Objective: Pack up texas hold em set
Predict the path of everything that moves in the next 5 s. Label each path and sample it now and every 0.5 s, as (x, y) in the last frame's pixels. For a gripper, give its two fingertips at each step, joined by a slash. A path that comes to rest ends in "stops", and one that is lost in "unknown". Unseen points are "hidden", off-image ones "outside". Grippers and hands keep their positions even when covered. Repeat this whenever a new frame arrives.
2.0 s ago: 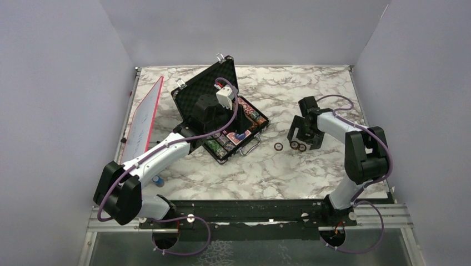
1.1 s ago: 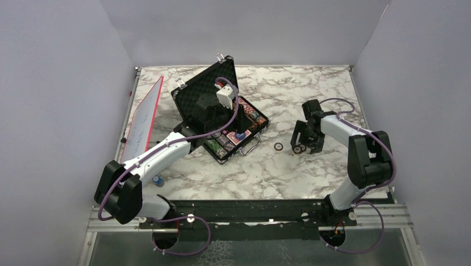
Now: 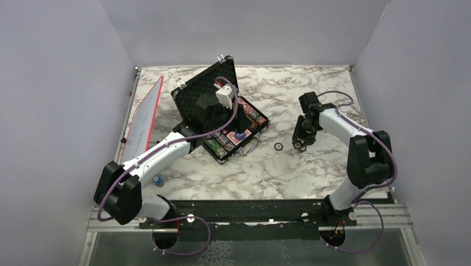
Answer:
brown poker chip: (297, 145) (301, 148) (302, 148) (301, 151) (299, 155) (291, 166) (287, 170) hidden hidden hidden hidden
brown poker chip: (302, 148) (302, 148) (302, 148) (302, 150) (302, 152) (296, 160) (294, 162) hidden hidden hidden hidden
robot's left gripper: (240, 118)/(252, 122) (240, 118)/(252, 122) (240, 118)/(252, 123) (240, 118)/(252, 123) (242, 120)/(254, 124) (257, 143)/(269, 148) (273, 166)/(285, 173) (283, 162)/(298, 172) (282, 165)/(293, 171) (286, 169)/(294, 176) (287, 168)/(293, 173)
robot's right gripper: (295, 143)/(302, 145) (298, 146)/(305, 149) (297, 146)/(307, 149) (299, 142)/(310, 146) (301, 146)/(307, 149) (295, 161)/(300, 164) (294, 165)/(299, 169) (311, 153)/(317, 158) stops

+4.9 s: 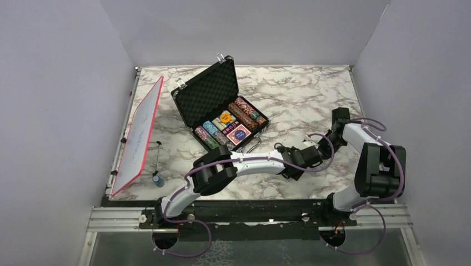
brown poker chip: hidden hidden hidden hidden hidden (273, 135) (273, 120) (274, 112) (274, 113) (261, 113) hidden
robot's left gripper: (286, 168)/(293, 173) (282, 168)/(288, 173) (277, 152)/(283, 156) (275, 150)/(280, 155) (277, 150)/(282, 155) (270, 138)/(281, 148) (261, 121)/(270, 121) (272, 116)/(275, 115) (276, 113)/(276, 113) (259, 116)/(259, 116) (256, 127)/(256, 127)
robot's right gripper: (314, 154)/(318, 158) (311, 153)/(316, 157) (292, 151)/(298, 156) (282, 146)/(288, 151) (278, 149)/(281, 152) (278, 145)/(278, 145) (276, 119)/(276, 119) (277, 113)/(277, 113) (277, 112)/(276, 113) (279, 107)/(286, 114) (287, 125)/(296, 133)

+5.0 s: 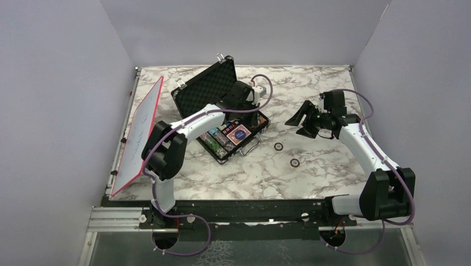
brown poker chip: (278, 146) (278, 146) (278, 146) (278, 146) (278, 146) (278, 146) (278, 146) (278, 146) (278, 146) (275, 141) (269, 138)
robot's left gripper: (257, 124)/(257, 124) (254, 124)/(254, 124) (254, 124)/(254, 124) (255, 125)/(255, 125) (256, 125)/(256, 125) (253, 124)/(257, 127) (251, 117)/(258, 121) (244, 106)/(258, 109) (244, 113)/(257, 116) (246, 125)/(260, 127) (257, 141)/(267, 141)
robot's right gripper: (286, 123)/(296, 131) (286, 128)/(296, 136) (286, 130)/(295, 137) (286, 130)/(295, 137) (285, 132)/(294, 139) (285, 133)/(294, 140) (284, 134)/(296, 139) (272, 144)/(286, 145) (275, 145)/(283, 145) (276, 145)/(283, 146) (266, 134)/(273, 137)

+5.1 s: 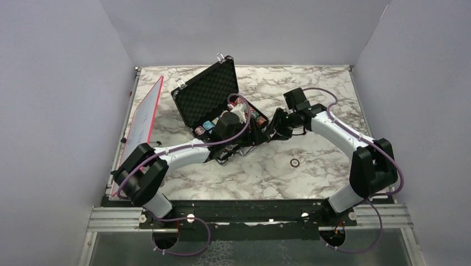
brown poker chip: (267, 137) (263, 138) hidden hidden hidden hidden hidden hidden hidden (252, 125) (252, 125)
robot's left gripper: (259, 139)/(268, 139) (262, 139)/(264, 139) (262, 132)/(262, 132) (259, 128)/(259, 128) (257, 126)/(257, 126) (256, 122)/(256, 122) (259, 122)/(259, 122) (259, 124)/(259, 124) (255, 123)/(261, 127) (257, 114)/(267, 119) (257, 116)/(267, 121)
robot's right gripper: (264, 135)/(270, 138) (260, 136)/(265, 141) (271, 124)/(279, 130) (286, 137)/(295, 142) (287, 138)/(296, 143) (287, 139)/(296, 144) (286, 141)/(294, 146) (286, 143)/(295, 147) (289, 144)/(300, 149) (288, 157)/(301, 160) (290, 160)/(299, 162)

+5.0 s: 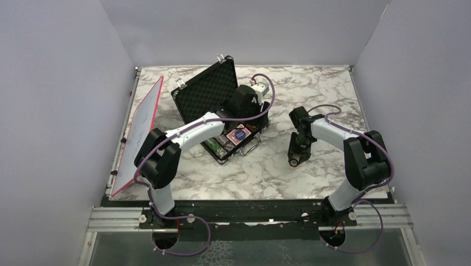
brown poker chip: (294, 162) (294, 162) (289, 159) (278, 149) (274, 147) hidden hidden hidden hidden hidden (254, 126)
robot's left gripper: (257, 117)/(268, 122) (258, 134)/(270, 138) (262, 144)/(274, 147) (265, 149)/(274, 150) (272, 147)/(273, 147) (264, 136)/(264, 136) (260, 126)/(260, 126) (256, 126)/(256, 126) (256, 126)/(256, 126) (250, 122)/(258, 128) (247, 97)/(262, 106)
robot's right gripper: (290, 160)/(298, 162) (290, 161)/(298, 163) (287, 156)/(294, 158) (274, 146)/(280, 150) (271, 144)/(277, 148) (279, 124)/(291, 132) (283, 131)/(296, 138) (283, 132)/(296, 139) (283, 135)/(296, 141) stops

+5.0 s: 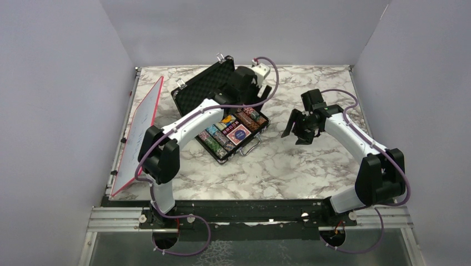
black poker case: (221, 112) (221, 112) (222, 115) (229, 125) stops
robot's left gripper: (245, 91)/(262, 101) (212, 57)/(233, 65) (203, 71)/(222, 77) (227, 91)/(242, 95) (235, 116)/(244, 117) (230, 132)/(234, 133) (231, 131)/(233, 132) (233, 129)/(235, 129) (221, 136)/(225, 137) (217, 147)/(218, 147) (217, 146)/(219, 147)
robot's right gripper: (283, 136)/(296, 142) (282, 135)/(294, 142) (281, 136)/(294, 142) (282, 136)/(294, 142) (280, 131)/(287, 134) (271, 131)/(273, 131) (269, 131)/(270, 131) (268, 132)/(268, 132) (247, 146)/(250, 146) (236, 157)/(239, 156) (234, 156)/(236, 156)

